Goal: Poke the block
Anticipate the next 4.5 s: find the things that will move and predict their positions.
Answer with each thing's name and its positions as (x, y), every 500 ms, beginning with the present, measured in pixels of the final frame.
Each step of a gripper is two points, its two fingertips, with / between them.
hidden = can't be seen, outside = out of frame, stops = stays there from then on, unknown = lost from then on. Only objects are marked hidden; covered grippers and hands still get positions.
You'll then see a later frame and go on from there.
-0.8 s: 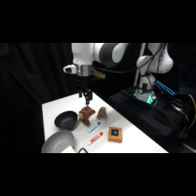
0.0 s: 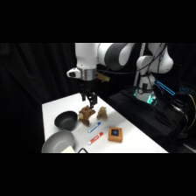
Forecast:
black robot gripper: (84, 100)/(92, 108) (94, 108)/(98, 112) (102, 115)/(104, 116) (108, 120)/(109, 120) (112, 125)/(113, 126) (114, 131)/(116, 131) (114, 132)/(116, 132) (112, 127)/(114, 128) (104, 113)/(110, 118) (98, 102)/(109, 110)

